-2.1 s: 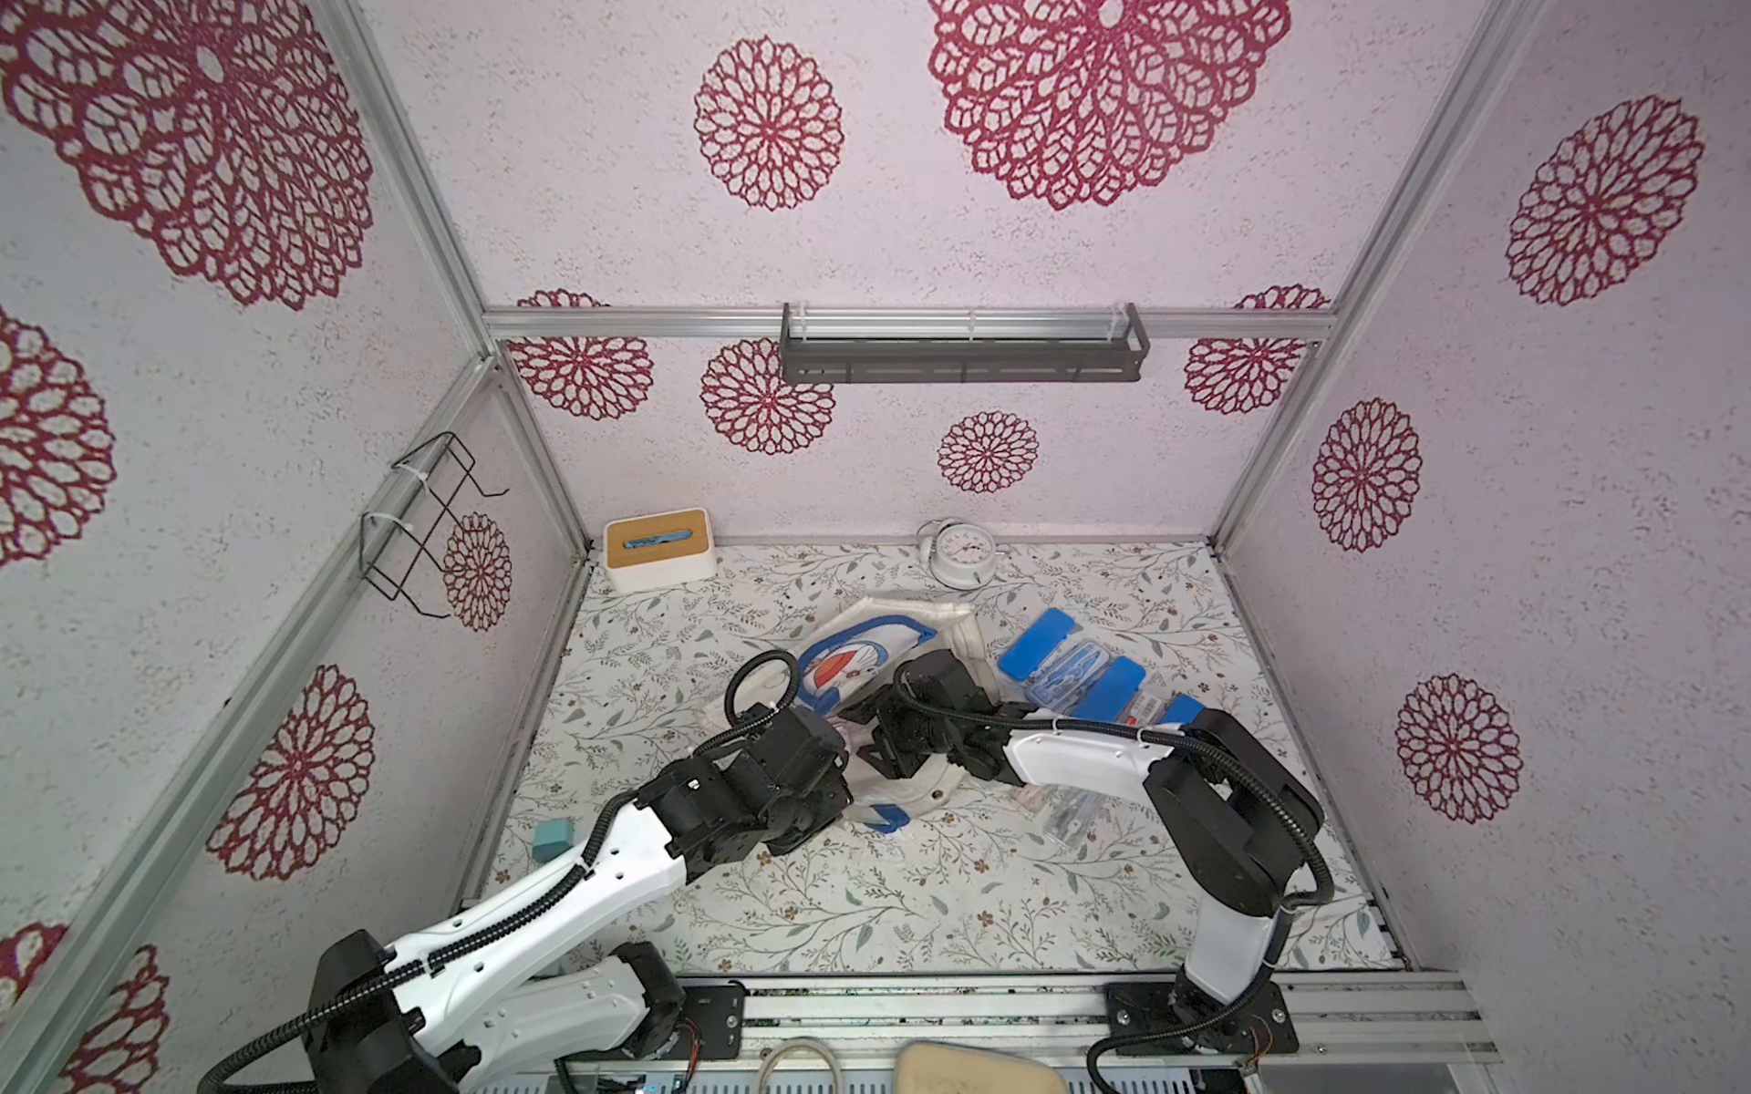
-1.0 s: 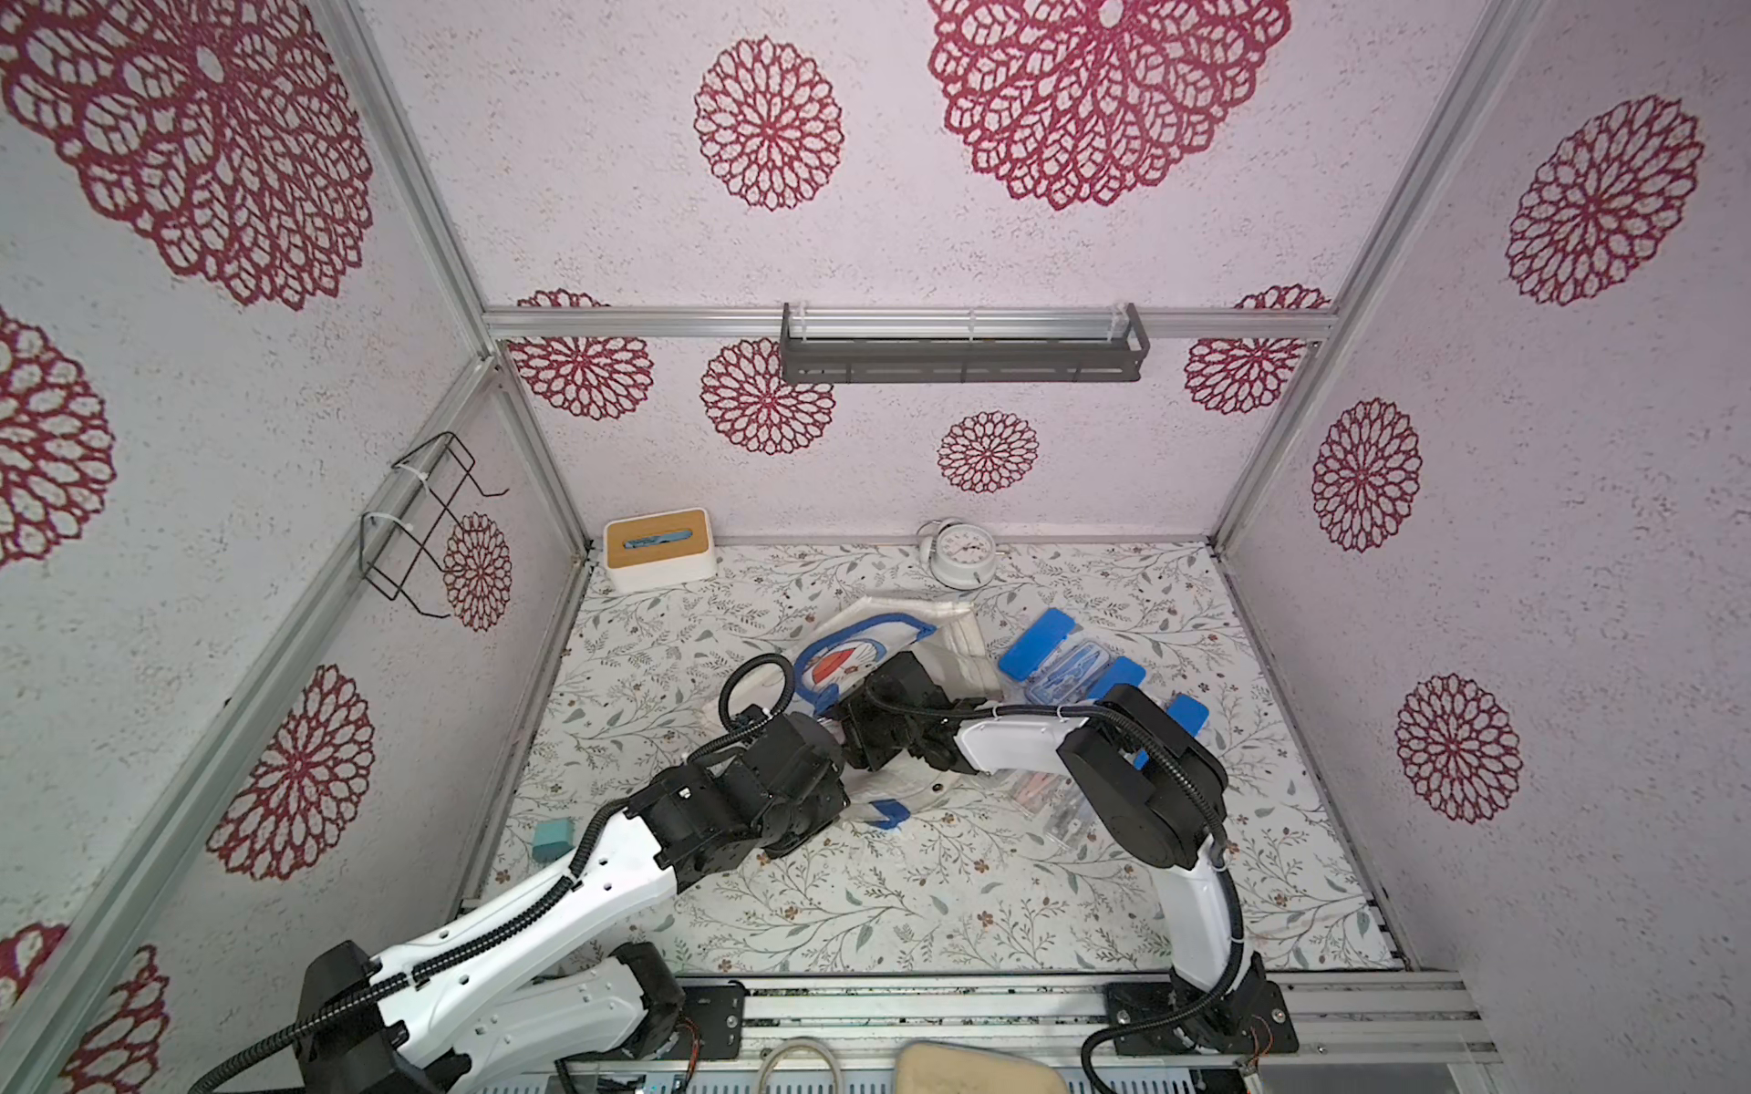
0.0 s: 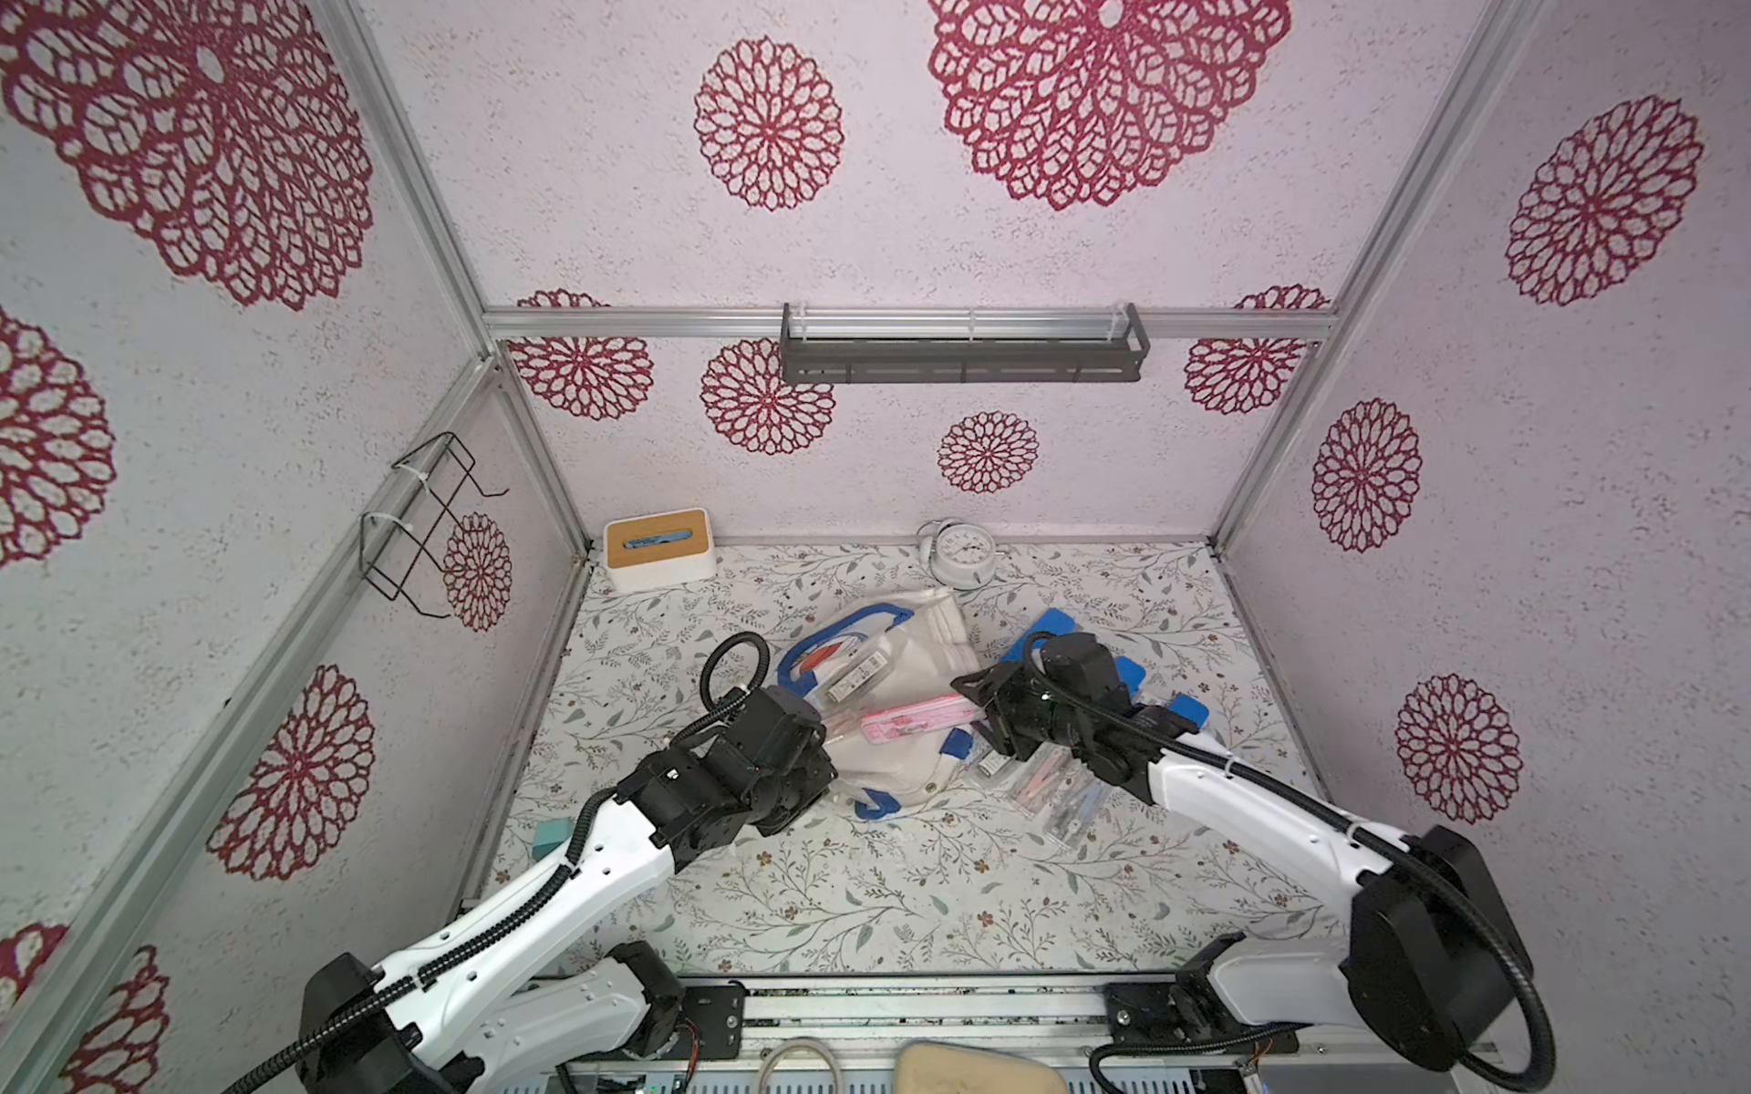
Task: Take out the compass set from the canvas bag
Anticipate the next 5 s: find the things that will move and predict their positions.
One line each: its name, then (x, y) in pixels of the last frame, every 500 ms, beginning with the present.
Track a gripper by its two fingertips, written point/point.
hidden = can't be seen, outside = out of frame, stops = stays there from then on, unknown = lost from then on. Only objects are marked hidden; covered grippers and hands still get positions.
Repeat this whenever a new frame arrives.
pink compass case: (916, 719) (1042, 680) (1037, 629) (1001, 622) (995, 641) (990, 646) hidden (988, 648) stops
robot's left gripper: (821, 774)/(823, 772) (786, 745)/(788, 743) (789, 745)/(791, 743) (815, 750)/(818, 748) (816, 753)/(819, 752) (819, 753)/(821, 752) (827, 766)/(830, 764) (828, 771)/(831, 769) stops
robot's right gripper: (955, 685)/(967, 713) (1085, 657)/(1092, 688) (1065, 593)/(1075, 620) (1007, 592)/(1022, 613) (1002, 602)/(1025, 630) (1012, 564)/(1027, 588) (888, 712)/(897, 723) (858, 720)/(876, 749) (842, 712)/(862, 750) (845, 700)/(852, 716) (842, 683)/(845, 689)

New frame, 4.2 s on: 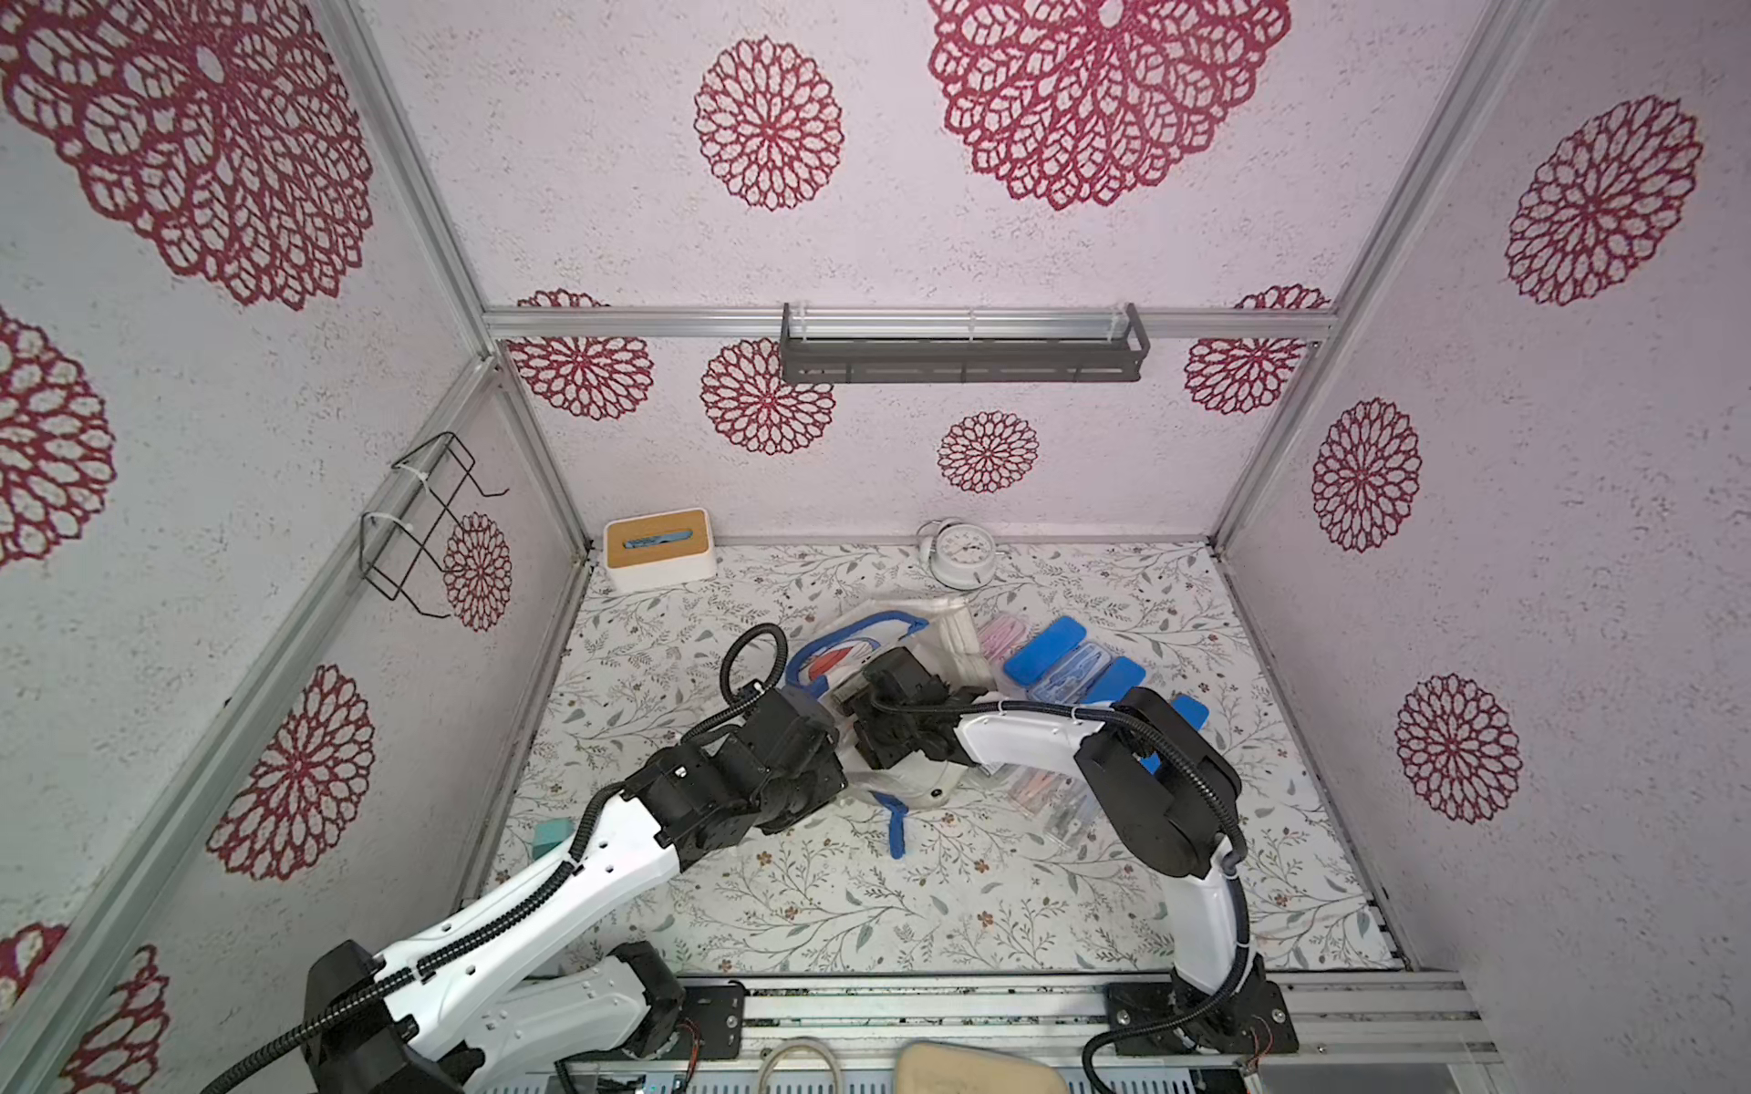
robot's right gripper: (841, 706)/(857, 739) (845, 692)/(850, 702) (840, 678)/(854, 703) (854, 686)/(875, 720) (851, 697)/(869, 728) (852, 695)/(859, 709) (841, 675)/(857, 708) (839, 687)/(850, 711) (840, 685)/(845, 696) stops

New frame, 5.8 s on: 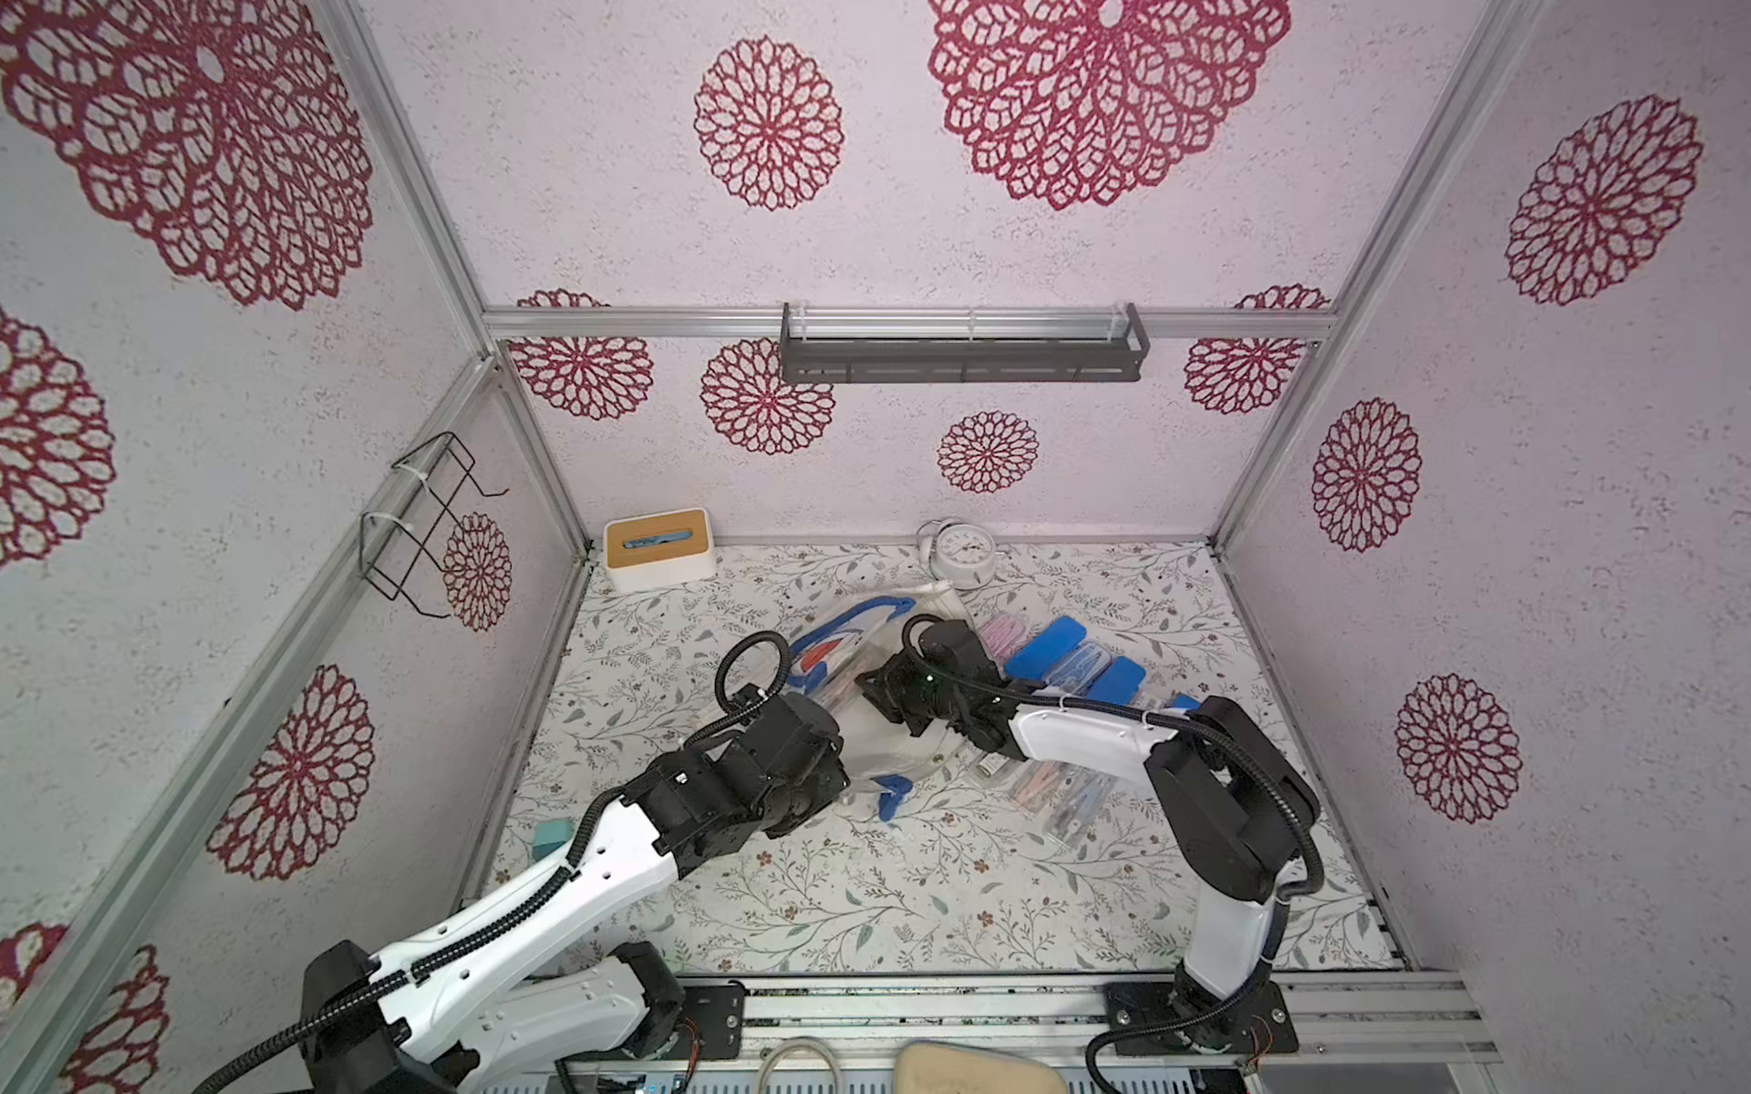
canvas bag with blue handles: (867, 697) (865, 695) (858, 691) (845, 689) (769, 703) (771, 703) (790, 707) (809, 710) (797, 718) (778, 726) (787, 732)
clear case with pink compass: (851, 689) (885, 686) (935, 683) (1007, 681) (990, 736) (922, 686) (926, 691) (929, 696) hidden hidden hidden
clear compass case with white label: (854, 667) (850, 668) (845, 671) (835, 673) (763, 695) (761, 695) (769, 693) (778, 692) hidden hidden hidden
clear greyish compass case: hidden hidden hidden (815, 667) (744, 689) (741, 689) (751, 687) (761, 684) hidden hidden hidden
robot's left gripper: (831, 775)/(834, 774) (827, 771)/(830, 769) (813, 758)/(816, 756) (763, 750)/(765, 748) (715, 767)/(717, 764) (720, 782)/(722, 779) (745, 786)/(748, 784) (776, 806)/(779, 805) (788, 814)/(791, 813) (782, 831)/(785, 829) (774, 815)/(777, 814)
robot's right gripper: (859, 679)/(863, 686) (898, 685)/(903, 691) (952, 665)/(956, 671) (1034, 681)/(1037, 688) (1016, 744)/(1020, 750) (927, 672)/(932, 678) (917, 683)/(932, 704) (930, 641)/(940, 654) (820, 731)/(830, 740) (776, 698)/(792, 725) (821, 739)/(833, 761)

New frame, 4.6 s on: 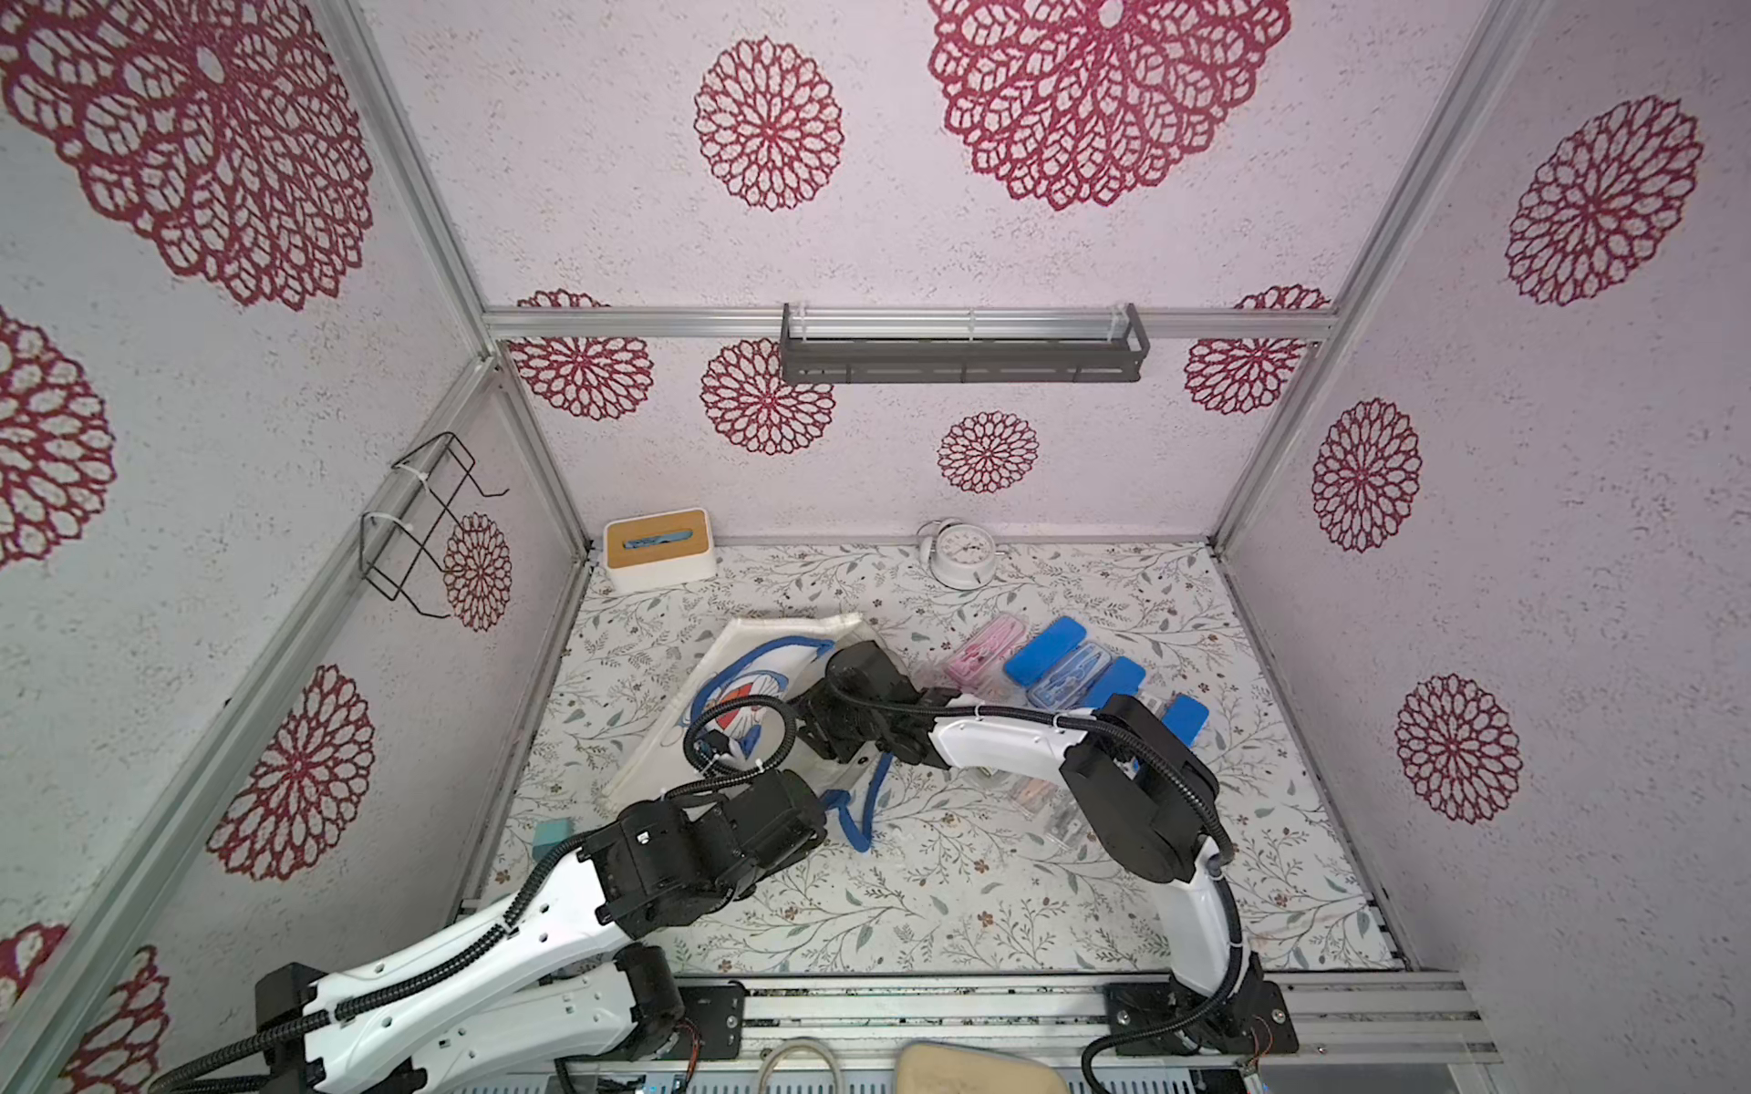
canvas bag with blue handles: (774, 728) (791, 733) (802, 725) (803, 725) (804, 725) (799, 723) (796, 721) (800, 720) (810, 722) stops
robot's left gripper: (779, 829)/(782, 827) (776, 811)/(779, 809) (794, 799)/(797, 798) (795, 801)/(798, 800) (810, 809)/(813, 808) (816, 820)/(819, 819) (792, 823)/(795, 822) (805, 821)/(808, 820) (816, 814)/(819, 813) (808, 817)/(811, 816) (827, 822)/(829, 821)
robot's right gripper: (783, 705)/(796, 728) (825, 744)/(836, 765) (850, 708)/(857, 722) (824, 721)/(830, 732) (804, 682)/(820, 714) (788, 686)/(799, 710) (771, 665)/(781, 693) (789, 663)/(799, 697) (802, 672)/(807, 696) (801, 674)/(803, 685) (812, 662)/(820, 700)

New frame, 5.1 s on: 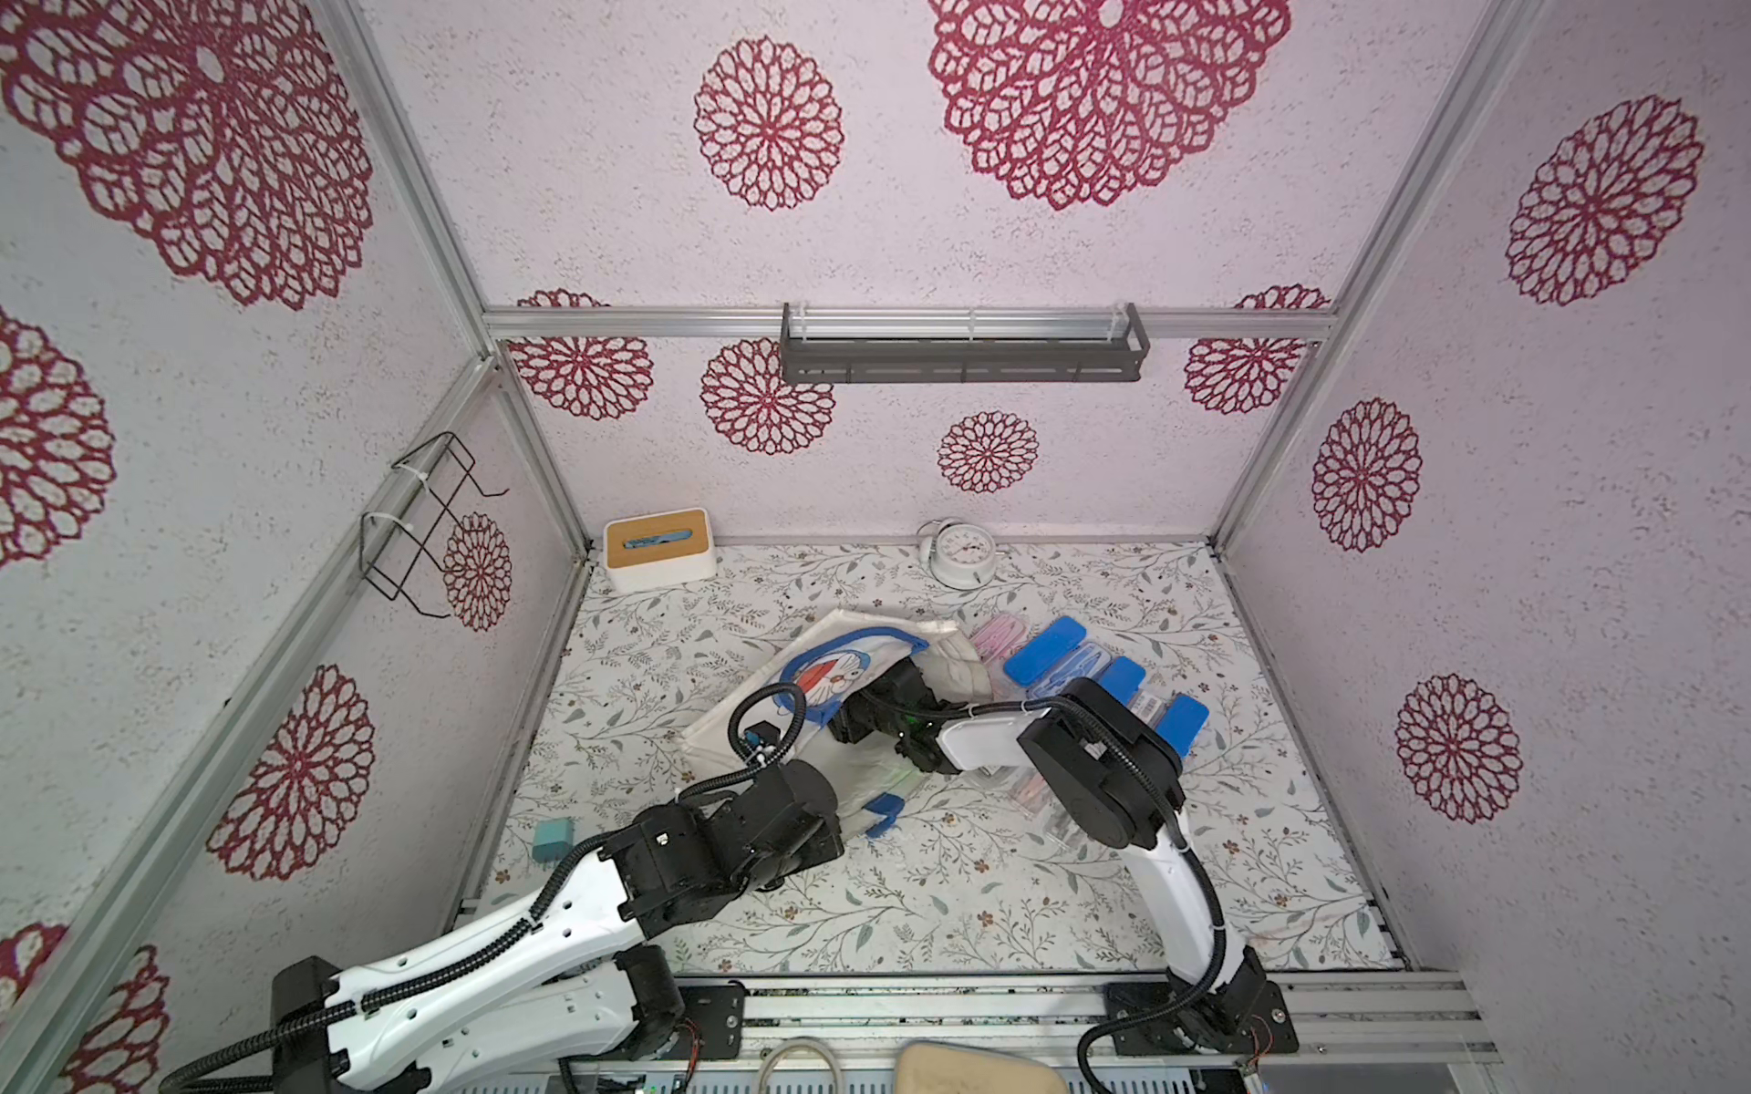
robot's left gripper: (833, 823)/(836, 823) (783, 801)/(854, 773) (760, 706)/(848, 703) (819, 692)/(855, 700) (823, 706)/(828, 707) (839, 707)/(843, 708) (843, 712)/(847, 713) (848, 714)/(852, 715) (860, 717)/(864, 718) stops
robot's right gripper: (813, 665)/(820, 702) (824, 683)/(832, 711) (822, 684)/(833, 713) (822, 684)/(833, 713) (831, 678)/(843, 711) (842, 674)/(850, 705) (858, 674)/(865, 706) (856, 681)/(866, 720) (859, 692)/(872, 734) (855, 677)/(859, 696) (846, 677)/(848, 686)

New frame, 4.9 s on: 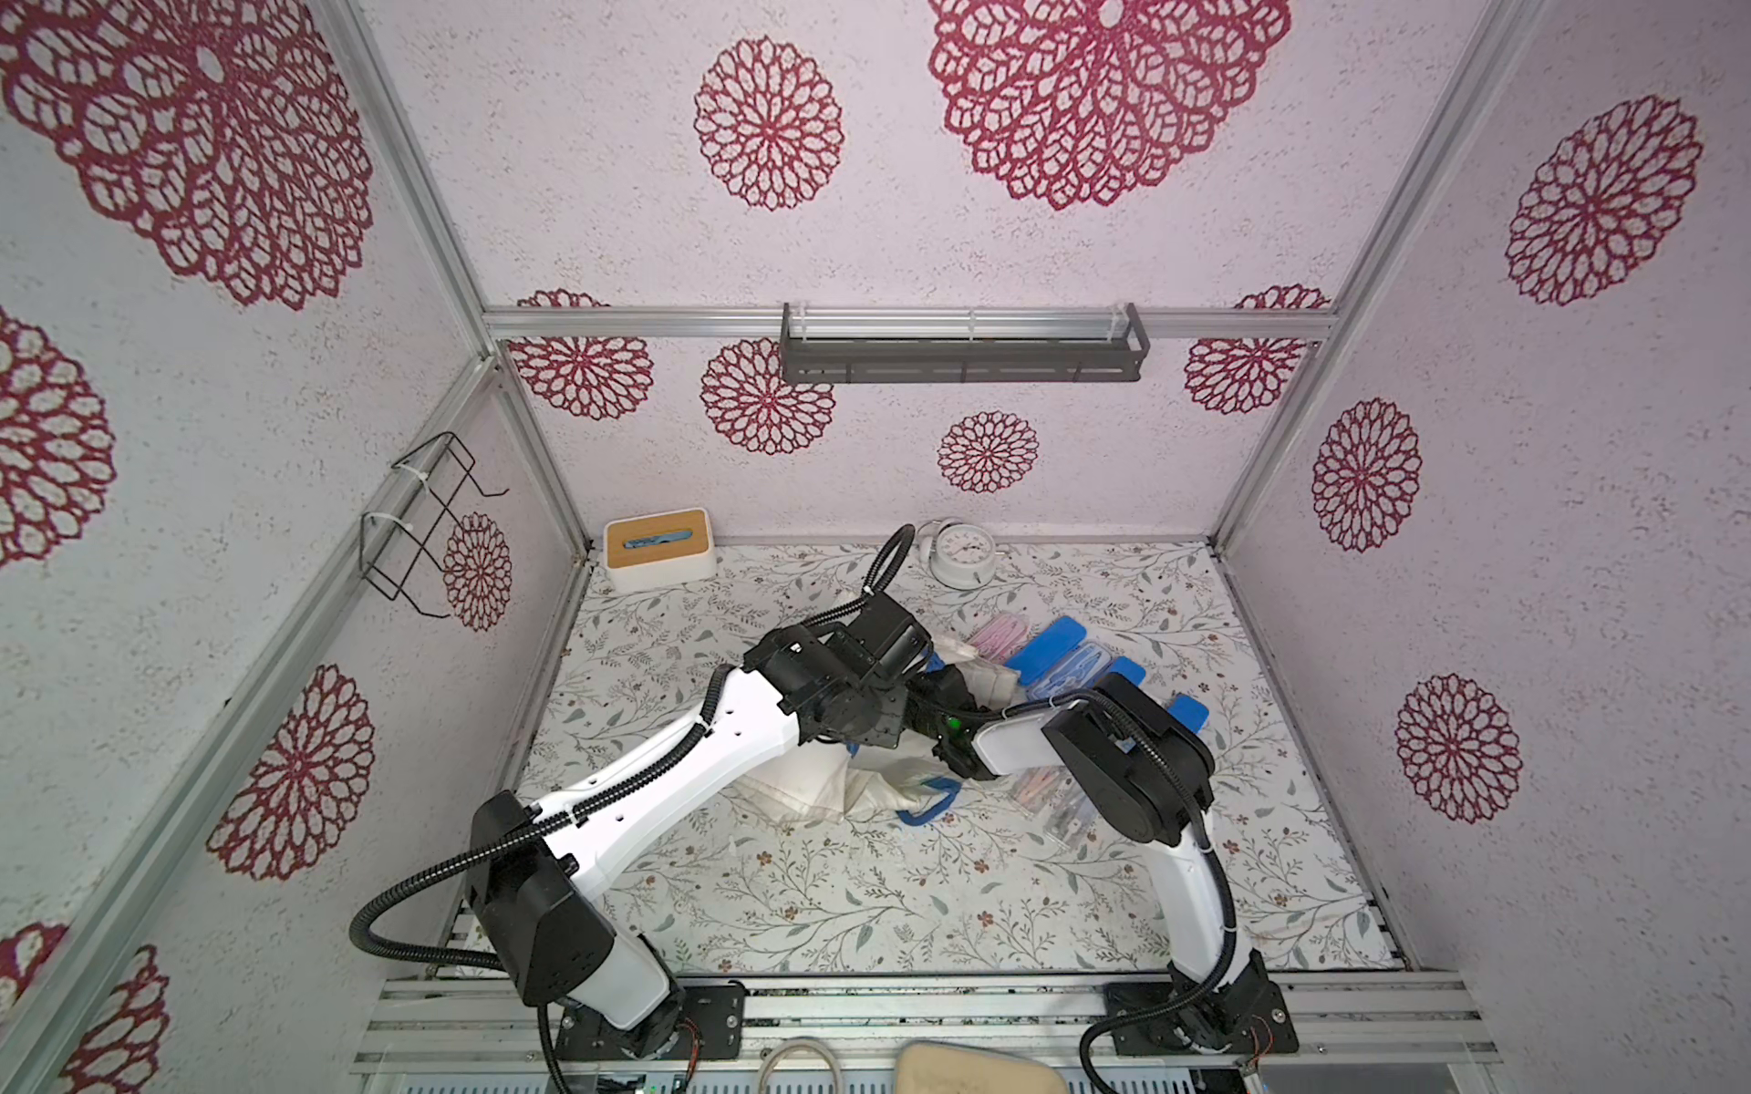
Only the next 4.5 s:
canvas bag with blue handles: (854, 733) (828, 720) (801, 709) (794, 700) (800, 697) stops
clear compass case with white label: hidden hidden (870, 637) (943, 664) (919, 772) (900, 793) stops
clear greyish compass case: hidden hidden hidden (780, 684) (783, 684) (787, 686) (805, 687) (819, 685) stops
robot's left gripper: (869, 719)/(873, 720) (807, 708)/(811, 707) (764, 713)/(769, 712) (728, 707)/(732, 706) (741, 685)/(745, 684) (752, 676)/(756, 675) (773, 653)/(776, 652) (787, 601)/(791, 601) (793, 629)/(797, 629) (805, 636)/(809, 636)
robot's right gripper: (847, 675)/(848, 684) (844, 680)/(848, 689) (862, 650)/(866, 658) (948, 686)/(952, 693) (908, 801)/(915, 807) (895, 795)/(915, 822) (934, 694)/(948, 711) (803, 704)/(814, 711) (862, 670)/(883, 688) (862, 698)/(869, 701)

